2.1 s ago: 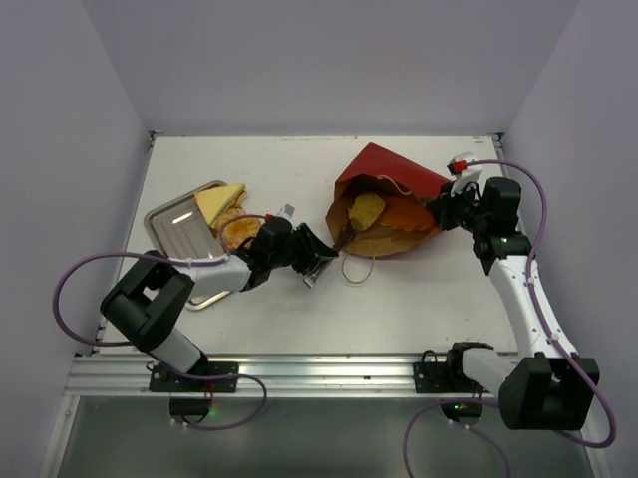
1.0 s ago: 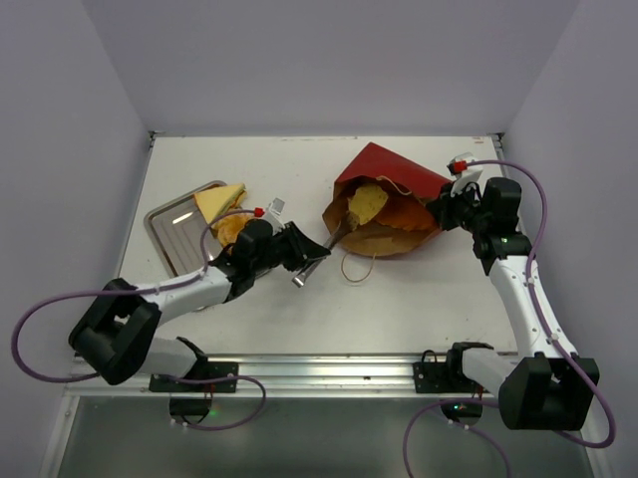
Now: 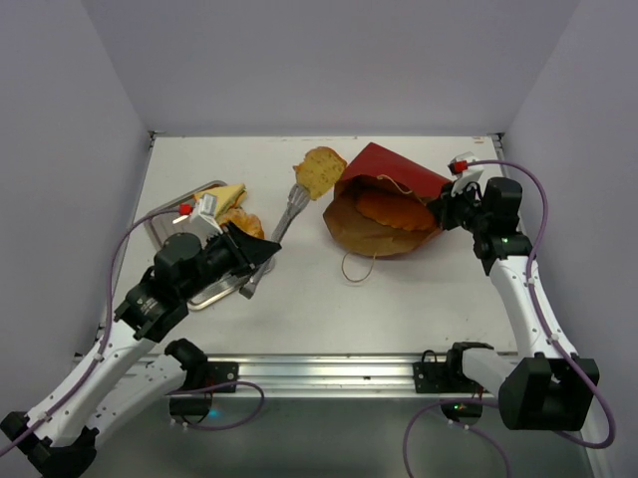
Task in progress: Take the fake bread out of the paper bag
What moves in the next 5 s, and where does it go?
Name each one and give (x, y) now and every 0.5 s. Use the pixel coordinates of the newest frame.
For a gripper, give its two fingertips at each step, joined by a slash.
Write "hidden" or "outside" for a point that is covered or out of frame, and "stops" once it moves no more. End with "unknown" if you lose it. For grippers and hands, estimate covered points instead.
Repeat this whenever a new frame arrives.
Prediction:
metal tongs: (275, 241) (228, 217) (202, 222) (206, 249) (213, 257) (215, 257) (216, 245) (215, 224) (280, 235) (317, 283) (330, 271)
yellow bread slice: (319, 172) (224, 158) (175, 176) (176, 212) (182, 220) (187, 220) stops
robot's left gripper: (274, 245)/(278, 244) (230, 221)/(231, 215) (195, 223)/(196, 216) (196, 247)/(196, 241) (202, 252)/(202, 246) (203, 254)/(203, 243) (201, 251)/(201, 240) (212, 235)/(212, 231) (281, 244)/(283, 243) (316, 287)/(318, 286) (330, 275)/(333, 272)

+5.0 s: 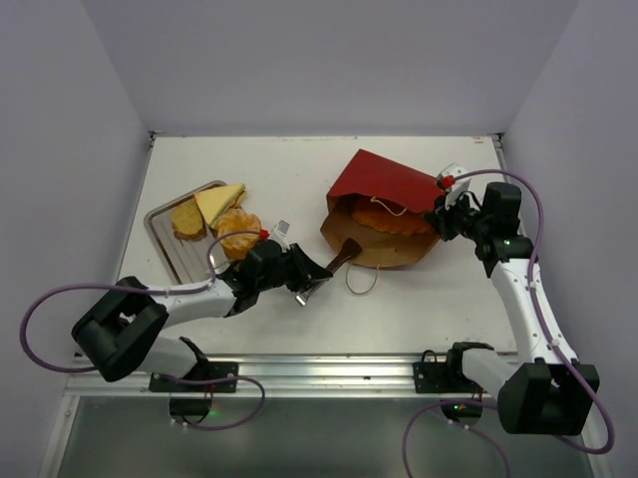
metal tongs: (329, 272) (341, 264) (347, 255) (350, 253) (348, 252) (348, 252) (349, 253) (350, 251) (349, 246) (341, 244) (330, 250)
large orange bread loaf: (392, 217) (391, 217) (390, 217) (390, 217) (390, 217) (390, 217) (390, 217) (389, 217) (387, 216) (381, 214) (374, 216)
robot's left gripper: (328, 276)/(331, 274) (341, 270)/(345, 263) (348, 260)/(353, 252) (349, 261)/(354, 252) (349, 256)/(353, 246) (347, 258)/(352, 248) (348, 261)/(354, 251) (349, 258)/(355, 247) (353, 248)/(354, 248) (348, 241)/(348, 241) (333, 251)/(333, 251)

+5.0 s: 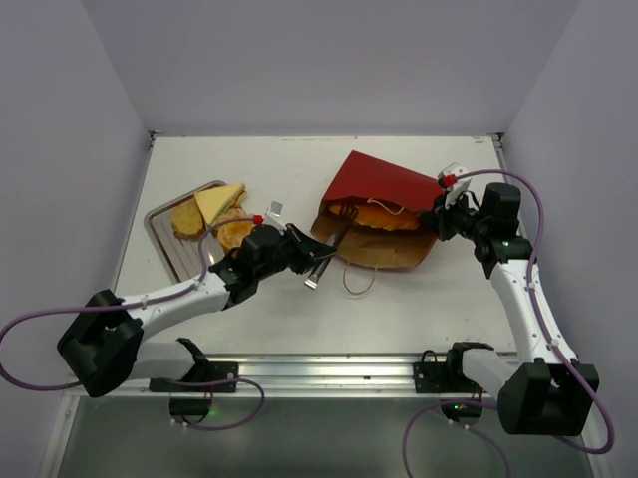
metal tongs: (332, 247) (313, 267) (287, 270) (260, 257) (232, 227) (199, 217) (197, 233) (198, 238) (201, 237) (203, 240) (206, 242)
large orange bread loaf: (375, 213) (363, 228) (342, 223) (305, 201) (250, 169) (202, 165) (198, 192) (199, 198) (199, 199) (200, 201) (202, 203)
robot's left gripper: (334, 250)/(334, 250) (319, 277)/(319, 277) (293, 288)/(293, 287) (256, 264)/(256, 263) (238, 215)/(238, 215) (203, 215)/(203, 215) (200, 237)/(200, 236) (200, 242)/(200, 236) (202, 244)/(202, 232) (206, 248)/(206, 236) (210, 252)/(209, 238)

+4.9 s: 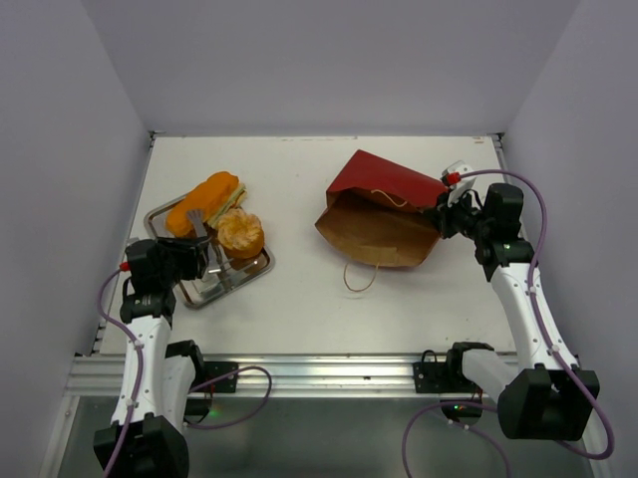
red paper bag: (381, 209) (381, 209) (381, 209) (381, 209) (381, 209) (381, 209) (381, 209) (383, 212) (376, 216) (359, 220) (358, 214)
metal tongs: (205, 242) (207, 244) (210, 244) (210, 243) (209, 241) (205, 234) (234, 227) (255, 247) (265, 270) (269, 287) (268, 293)
robot's left gripper: (209, 252)/(208, 238) (213, 256)/(212, 240) (215, 256)/(214, 240) (214, 254)/(214, 237) (214, 252)/(214, 237) (209, 243)/(209, 231) (228, 224)/(230, 221) (253, 250)/(255, 250) (264, 284)/(266, 285) (267, 295)/(269, 296) (266, 300)/(268, 301)
robot's right gripper: (425, 212)/(425, 211) (425, 212)/(426, 211) (425, 211)/(426, 211) (425, 211)/(426, 211) (425, 211)/(426, 211) (425, 211)/(426, 211) (425, 211)/(426, 211) (425, 216)/(426, 215) (423, 223)/(424, 222) (397, 230)/(397, 230) (387, 230)/(387, 230)

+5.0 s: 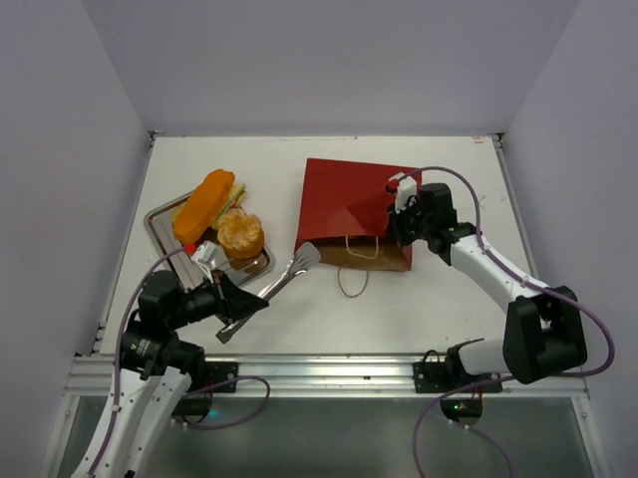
red paper bag: (358, 214) (354, 202) (360, 199) (360, 203) stops
metal tongs: (268, 293) (274, 295) (304, 288) (313, 259) (322, 243) (330, 236) (336, 234) (339, 232) (337, 230) (322, 235) (310, 254)
slim orange baguette: hidden (372, 211) (375, 214) (375, 217) (375, 218) (375, 219) (375, 219) (375, 219) (374, 218) (370, 215) (366, 227)
robot's left gripper: (266, 300)/(268, 301) (269, 303)/(271, 303) (302, 290)/(305, 291) (308, 262)/(311, 264) (310, 247)/(315, 253) (315, 239)/(322, 248) (316, 238)/(325, 249) (316, 239)/(325, 250) (321, 244)/(321, 244) (316, 237)/(317, 238) (302, 265)/(302, 265)
robot's right gripper: (387, 230)/(387, 230) (386, 210)/(387, 209) (395, 209)/(396, 208) (395, 211)/(395, 211) stops

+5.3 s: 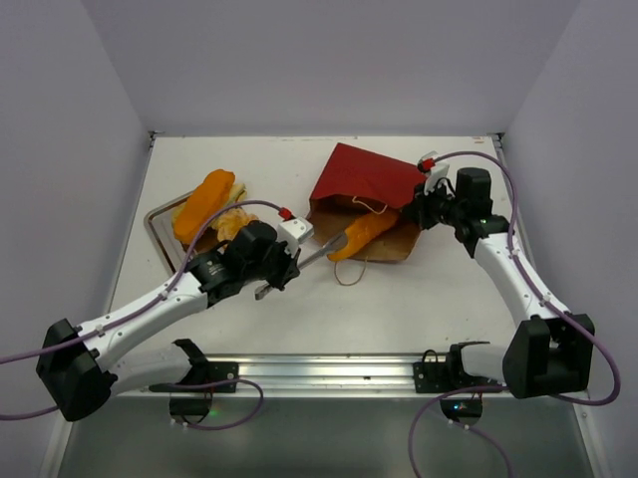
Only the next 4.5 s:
red paper bag: (365, 203) (386, 196) stops
metal tongs: (302, 266) (294, 277) (260, 261) (222, 260) (197, 262) (194, 271) (200, 284) (206, 292) stops
slim orange baguette: (363, 234) (357, 245) (303, 204) (231, 200) (176, 208) (162, 228) (169, 242) (177, 248) stops
robot's left gripper: (297, 271)/(298, 272) (291, 282)/(292, 282) (262, 269)/(262, 269) (219, 258)/(220, 257) (201, 264)/(201, 264) (194, 273)/(195, 272) (205, 290)/(206, 290) (211, 296)/(213, 294) (212, 301)/(221, 290) (214, 300)/(223, 289)
robot's right gripper: (404, 210)/(404, 210) (418, 206)/(419, 206) stops

